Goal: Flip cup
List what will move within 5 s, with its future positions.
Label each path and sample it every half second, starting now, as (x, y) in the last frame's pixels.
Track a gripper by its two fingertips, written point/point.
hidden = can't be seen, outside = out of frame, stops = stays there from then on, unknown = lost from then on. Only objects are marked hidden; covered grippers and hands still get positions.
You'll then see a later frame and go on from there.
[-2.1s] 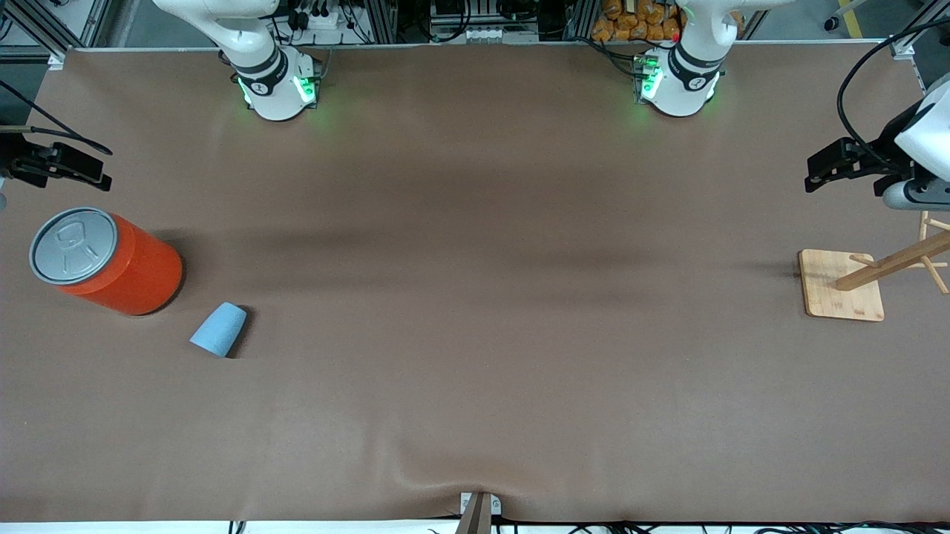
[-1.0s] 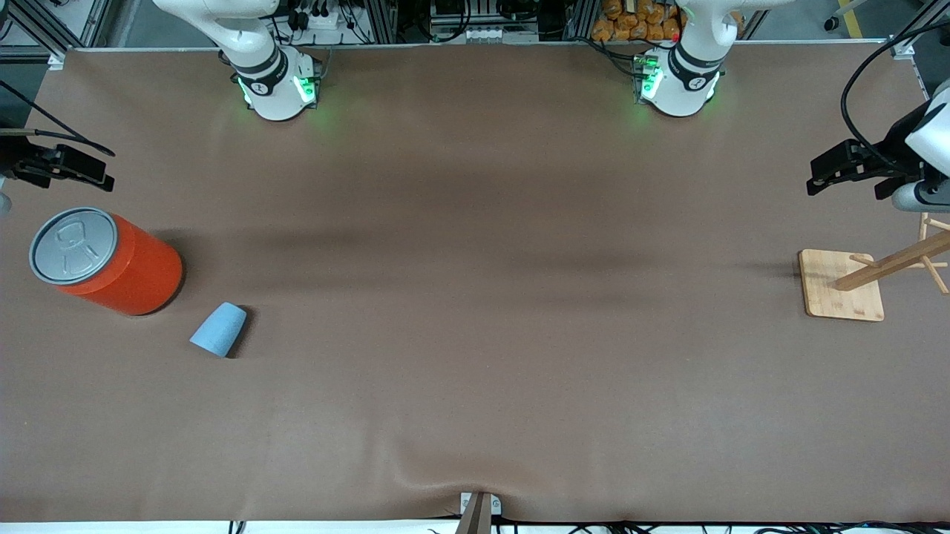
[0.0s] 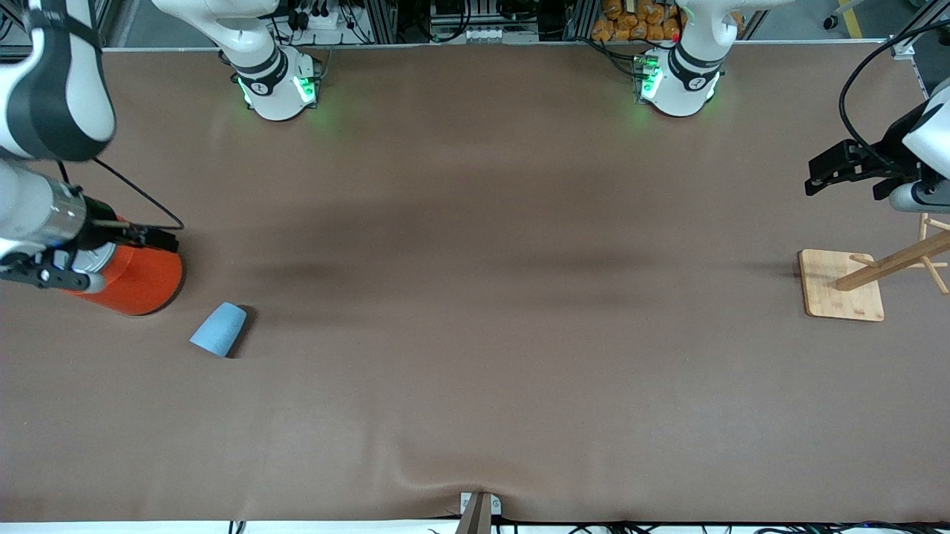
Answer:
light blue cup: (220, 329) (220, 329) (220, 329) (220, 329) (221, 332) (246, 330) (346, 309) (422, 263) (445, 272) (448, 285) (451, 289)
robot's left gripper: (809, 191)/(871, 195) (809, 191)/(871, 195) (807, 193)/(869, 197) (805, 194)/(867, 198) (806, 195)/(868, 198) (803, 198)/(865, 201) (803, 200)/(863, 203) (805, 199)/(866, 202) (800, 206)/(859, 208) (794, 207)/(852, 210) (766, 213)/(817, 217)
robot's right gripper: (124, 239)/(173, 246) (159, 285)/(202, 294) (185, 311)/(223, 322) (204, 322)/(240, 332) (208, 328)/(237, 337) (209, 340)/(243, 334) (330, 315)/(353, 287) (424, 278)/(425, 246) (449, 287)/(446, 257) (448, 305)/(445, 269) (417, 310)/(421, 269)

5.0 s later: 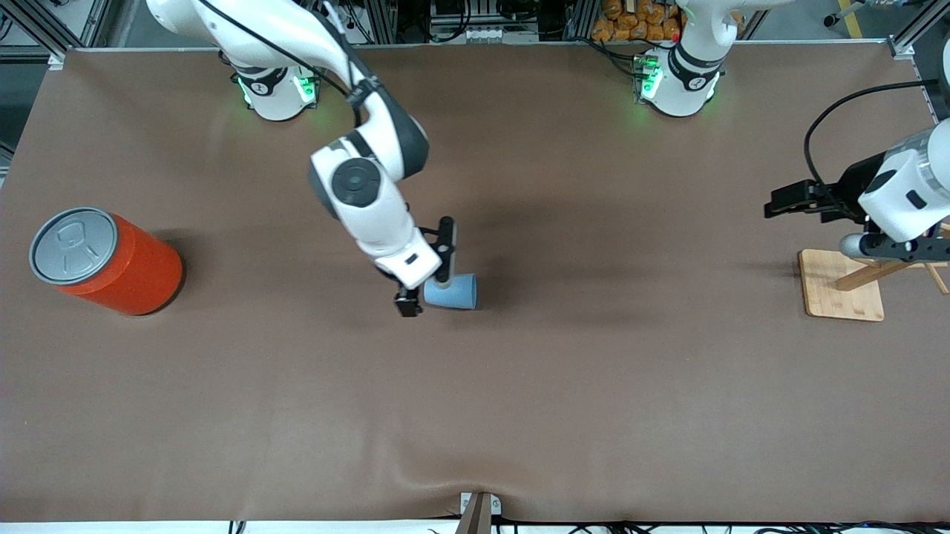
light blue cup: (451, 289) (451, 289) (451, 289) (451, 289) (451, 289) (451, 289) (451, 289) (456, 288) (491, 290) (567, 295) (657, 298)
robot's left gripper: (765, 213)/(817, 217) (670, 242)/(707, 246) (568, 272)/(601, 276) (499, 280)/(525, 282) (474, 282)/(495, 284) (453, 276)/(474, 278) (451, 280)/(465, 282) (452, 284)/(454, 284) (467, 284)/(469, 284) (519, 286)/(521, 287) (650, 293)/(652, 293)
robot's right gripper: (416, 310)/(421, 269) (287, 341)/(320, 304) (187, 330)/(237, 307) (85, 234)/(141, 222) (31, 166)/(89, 164) (25, 159)/(84, 162) (9, 155)/(67, 160) (0, 162)/(60, 168) (2, 170)/(62, 176) stops

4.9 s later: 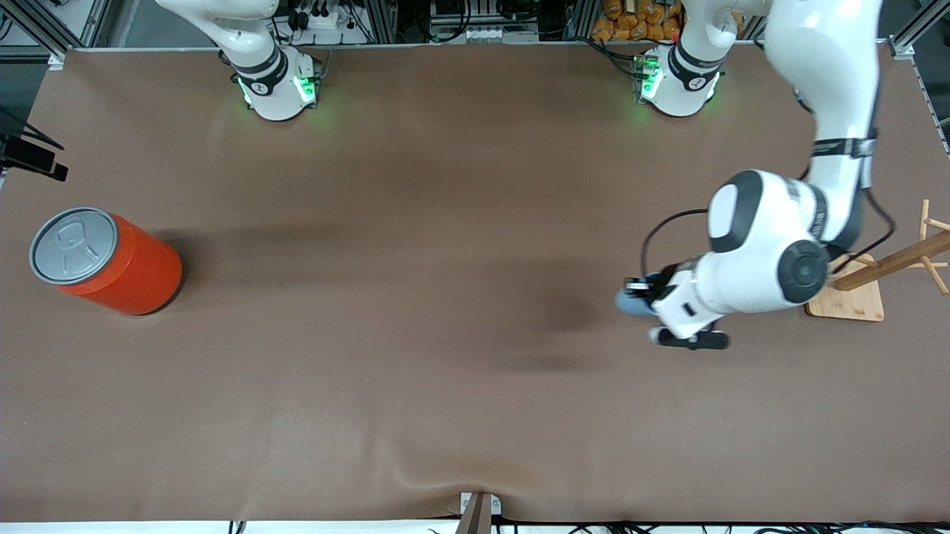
light blue cup: (640, 300) (715, 294) (781, 290) (781, 289) (771, 289) stops
robot's left gripper: (631, 293)/(633, 293) (735, 281)/(738, 281) (773, 284)/(776, 284) (767, 289)/(770, 289) (752, 291)/(759, 291) (736, 292)/(773, 292) (740, 292)/(789, 295) (741, 290)/(793, 296) (738, 274)/(794, 282) (763, 245)/(825, 251) (811, 168)/(879, 172)
robot's right gripper: (4, 169)/(64, 175) (5, 169)/(65, 175) (8, 172)/(68, 177) (13, 181)/(73, 186) (17, 186)/(76, 191) (10, 184)/(69, 189) (23, 183)/(83, 187) (38, 184)/(96, 187) (50, 178)/(108, 180) stops

